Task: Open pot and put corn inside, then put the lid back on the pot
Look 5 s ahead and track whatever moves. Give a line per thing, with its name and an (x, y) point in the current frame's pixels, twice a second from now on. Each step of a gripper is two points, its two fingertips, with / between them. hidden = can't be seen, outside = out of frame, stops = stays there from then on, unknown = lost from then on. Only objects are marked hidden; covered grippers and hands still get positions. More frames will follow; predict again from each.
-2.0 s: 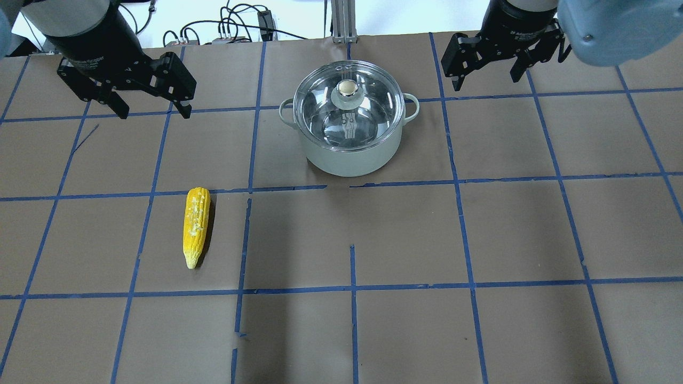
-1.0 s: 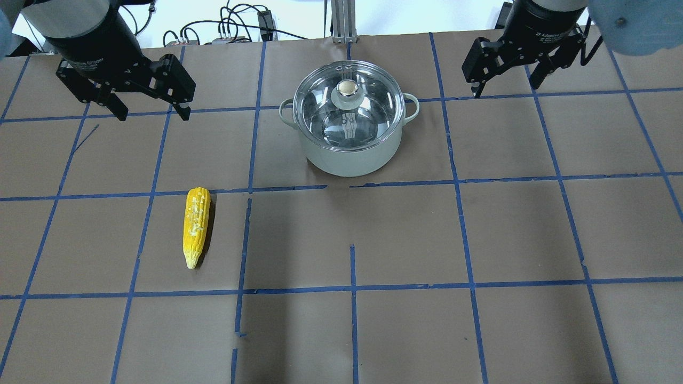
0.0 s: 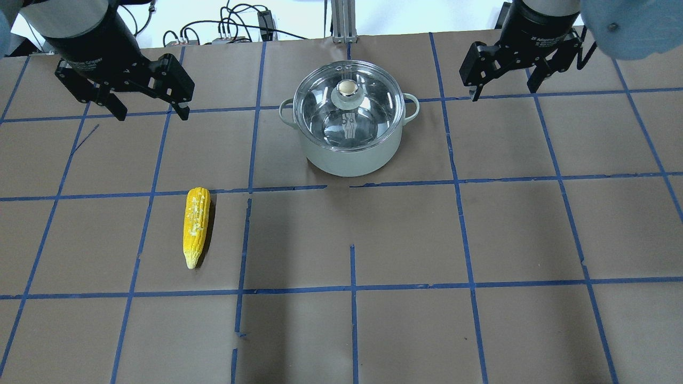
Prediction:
robot's right gripper: (473, 99)/(526, 92) (473, 99)/(526, 93) (473, 99)/(525, 92) (443, 97)/(495, 90) (409, 85)/(459, 79) (376, 85)/(421, 79) (356, 89)/(397, 83) (339, 82)/(379, 75) (334, 84)/(372, 77) (336, 86)/(371, 80) (343, 88)/(363, 84)

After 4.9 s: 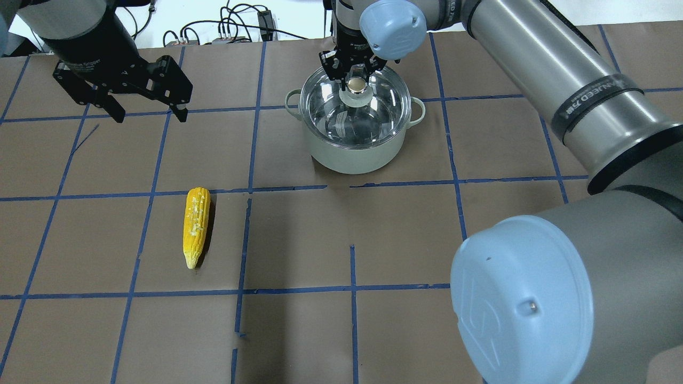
glass pot lid: (354, 102) (354, 102) (354, 102) (354, 102) (354, 102) (357, 101) (387, 79) (439, 74) (482, 91) (489, 107) (488, 115)
robot's left gripper: (125, 118)/(183, 116) (125, 118)/(182, 117) (123, 117)/(181, 116) (113, 116)/(171, 113) (106, 124)/(164, 119) (107, 125)/(165, 120) (116, 127)/(170, 123) (145, 139)/(188, 137) (152, 176)/(191, 174) (169, 201)/(206, 200) (176, 210)/(211, 209)
robot's right gripper: (342, 88)/(364, 83) (343, 88)/(362, 85) (342, 87)/(363, 83) (343, 88)/(364, 84) (340, 93)/(365, 88) (342, 91)/(363, 87) (359, 75)/(382, 69) (435, 48)/(459, 41) (468, 79)/(495, 72) (473, 94)/(503, 87) (470, 102)/(498, 95)

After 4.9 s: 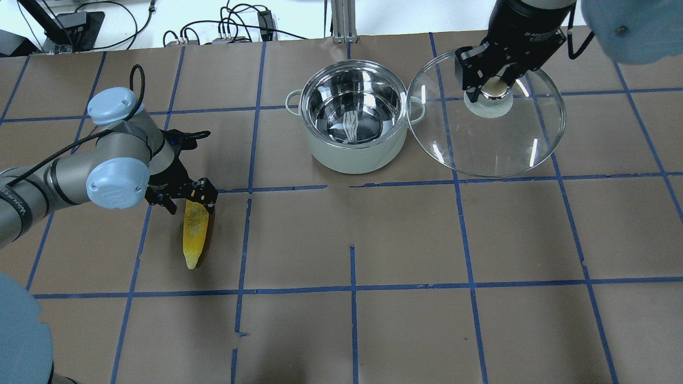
glass pot lid: (487, 113) (493, 126) (500, 137) (505, 143) (508, 146) (508, 147) (506, 147) (498, 141) (453, 126) (387, 109) (353, 102)
yellow corn cob: (196, 226) (195, 225) (193, 196) (237, 142) (305, 100) (340, 101) (351, 114) stops
robot's left gripper: (175, 210)/(211, 208) (186, 209)/(206, 209) (185, 181)/(197, 181) (221, 118)/(231, 118) (302, 72)/(313, 70) (336, 69)/(346, 68) (318, 71)/(354, 67) (268, 65)/(311, 65) (189, 95)/(236, 94) (134, 102)/(189, 100) (138, 114)/(194, 111)
robot's right gripper: (470, 100)/(499, 93) (477, 116)/(504, 109) (483, 124)/(511, 118) (489, 128)/(518, 122) (489, 130)/(519, 124) (490, 131)/(520, 125) (489, 132)/(519, 125) (485, 127)/(515, 121) (440, 111)/(469, 107) (365, 94)/(391, 91) (337, 90)/(360, 88)

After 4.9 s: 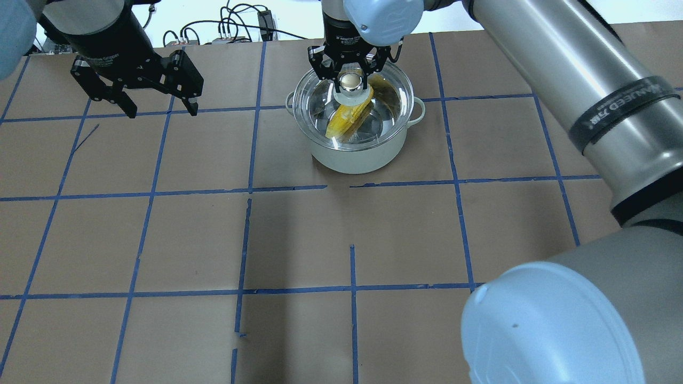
robot's right gripper: (338, 90)/(362, 87) (335, 90)/(357, 88) (338, 89)/(360, 87) (340, 91)/(362, 88) (340, 90)/(361, 88) (336, 88)/(366, 85) (365, 66)/(408, 61) (442, 55)/(489, 49) (480, 113)/(535, 102) (489, 122)/(548, 110) (487, 121)/(545, 109)

